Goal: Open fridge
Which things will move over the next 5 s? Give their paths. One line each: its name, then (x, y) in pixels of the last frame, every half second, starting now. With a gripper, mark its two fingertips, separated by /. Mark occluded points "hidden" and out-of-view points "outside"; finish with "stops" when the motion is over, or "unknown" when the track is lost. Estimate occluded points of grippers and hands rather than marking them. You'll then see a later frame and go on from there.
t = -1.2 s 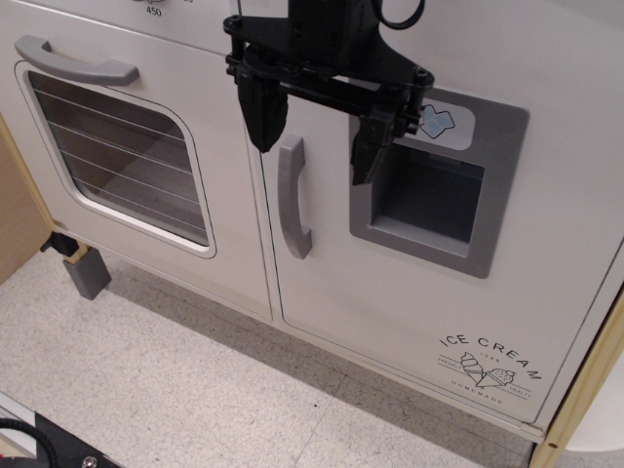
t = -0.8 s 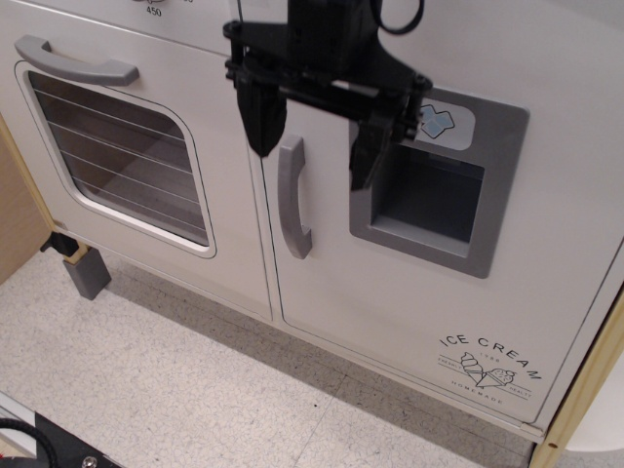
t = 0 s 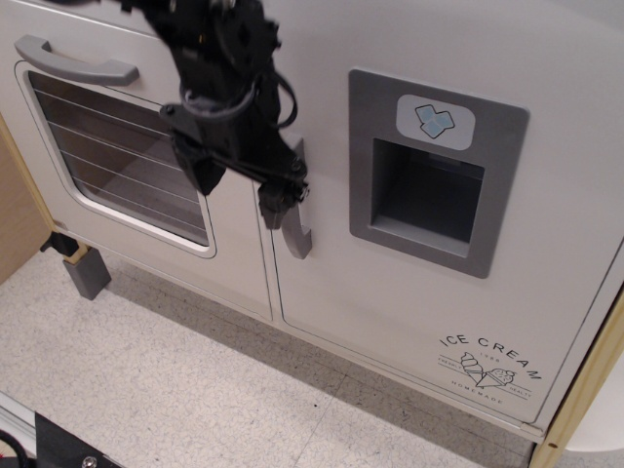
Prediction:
white toy fridge door: (432, 170) (432, 170) (432, 170) (427, 175) (417, 185) (411, 192) (413, 189) (414, 187) (414, 187) (411, 192) (404, 230)
black robot gripper: (206, 194)/(272, 228) (237, 202)/(296, 232) (254, 186)/(301, 206) (261, 208)/(290, 220) (249, 245)/(273, 255) (188, 265)/(230, 291) (87, 212)/(157, 223) (61, 149)/(141, 137) (120, 111)/(198, 87) (154, 122)/(234, 100) (163, 163)/(244, 146)

